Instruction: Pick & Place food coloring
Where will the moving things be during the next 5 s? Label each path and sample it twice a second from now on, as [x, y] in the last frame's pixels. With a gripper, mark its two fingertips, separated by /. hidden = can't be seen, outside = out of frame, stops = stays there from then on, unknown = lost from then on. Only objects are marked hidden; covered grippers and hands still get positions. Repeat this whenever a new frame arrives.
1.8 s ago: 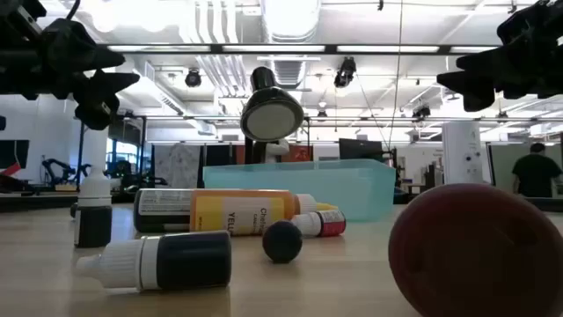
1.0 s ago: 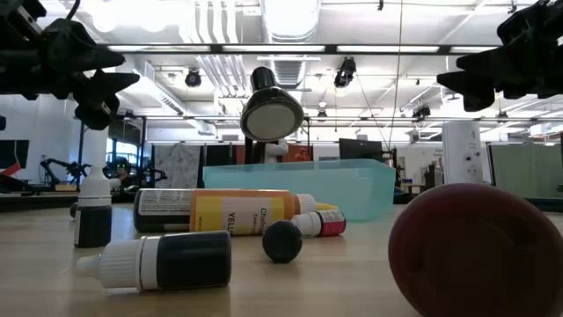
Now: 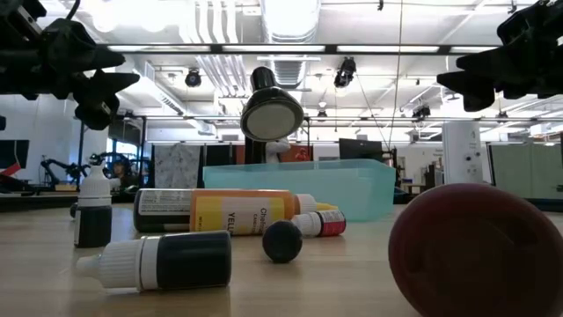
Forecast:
robot's right gripper: [453, 68]/[436, 82] [453, 68]/[436, 82] [452, 65]/[437, 85] [431, 78]/[431, 105] [430, 81]/[431, 106] [433, 125]/[448, 155] [494, 125]/[494, 143] outside outside outside outside

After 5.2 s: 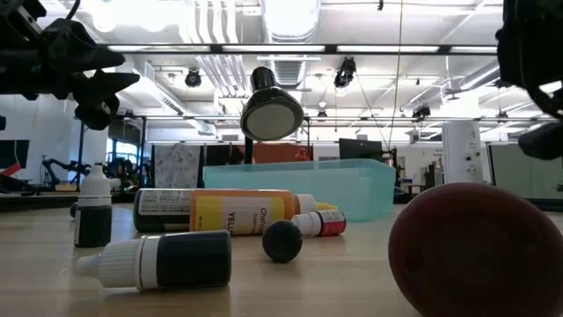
small white-capped food coloring bottle: hidden hidden hidden hidden [552, 205] [412, 137] hidden hidden hidden hidden hidden
robot's right gripper: outside outside outside outside outside [398, 138]/[404, 140] [364, 143]/[369, 145] [360, 179]/[365, 180] [357, 166]/[370, 171] [408, 140]/[421, 141] [459, 164]/[462, 157]

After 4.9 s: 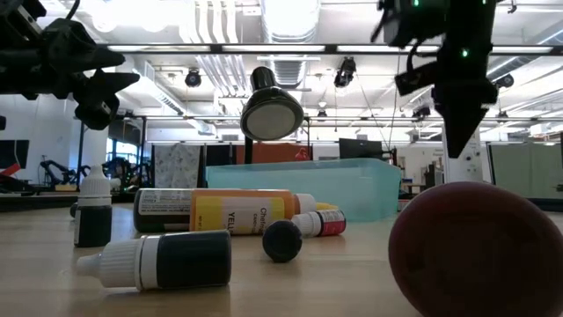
small pink-labeled food coloring bottle: [406, 206] [406, 206] [406, 206] [406, 206] [406, 206] [406, 206] [403, 195] [388, 141] [374, 127] [356, 127] [344, 121]
robot's right gripper: [453, 158]/[452, 152] [488, 190]/[488, 179] [472, 204]/[469, 202] [421, 195]/[421, 196] [414, 213]/[413, 211] [406, 219]/[406, 218] [408, 218]/[409, 219] [402, 154]/[404, 155] [364, 127]/[365, 131] [338, 142]/[339, 146] [349, 125]/[351, 134]

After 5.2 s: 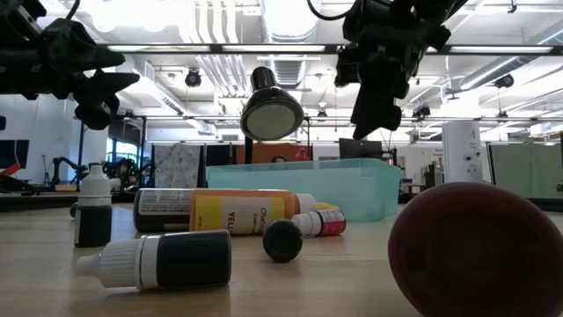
robot's right gripper: [353, 124]/[356, 138] [344, 83]/[350, 92] [346, 76]/[352, 85] [335, 80]/[344, 91] [327, 88]/[336, 97] [343, 122]/[354, 128] [358, 183]/[370, 184] [364, 195]/[370, 192] [375, 206]/[380, 203] [381, 206]/[382, 205] [384, 206]/[384, 206]

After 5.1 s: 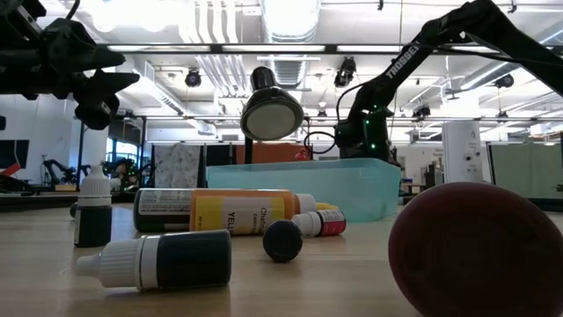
small white-capped food coloring bottle: [401, 201] [402, 201] [402, 201] [402, 201] [402, 201] hidden hidden [360, 115] hidden hidden hidden
robot's right gripper: [384, 205]/[384, 205] [375, 176]/[376, 176] [397, 191]/[399, 188] [403, 200]/[404, 196] [404, 207]/[406, 202] [402, 208]/[403, 205] [400, 207]/[401, 207] [360, 142]/[362, 145] [354, 117]/[355, 122] [374, 169]/[375, 174] [354, 159]/[355, 164]

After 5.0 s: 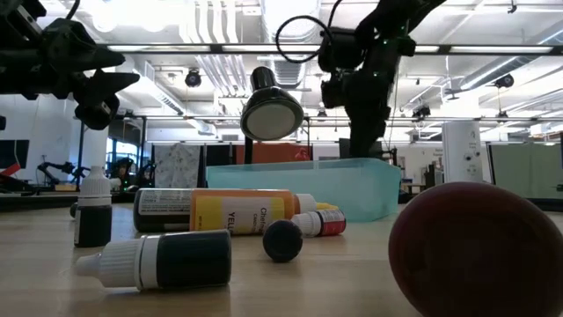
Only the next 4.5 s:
robot's right gripper: [353, 158]/[354, 163] [354, 142]/[356, 140] [330, 128]/[331, 129] [315, 70]/[316, 70] [317, 60]/[319, 61] [309, 44]/[311, 46] [323, 71]/[330, 76] [334, 120]/[343, 125] [326, 165]/[332, 165] [326, 168]/[331, 168]

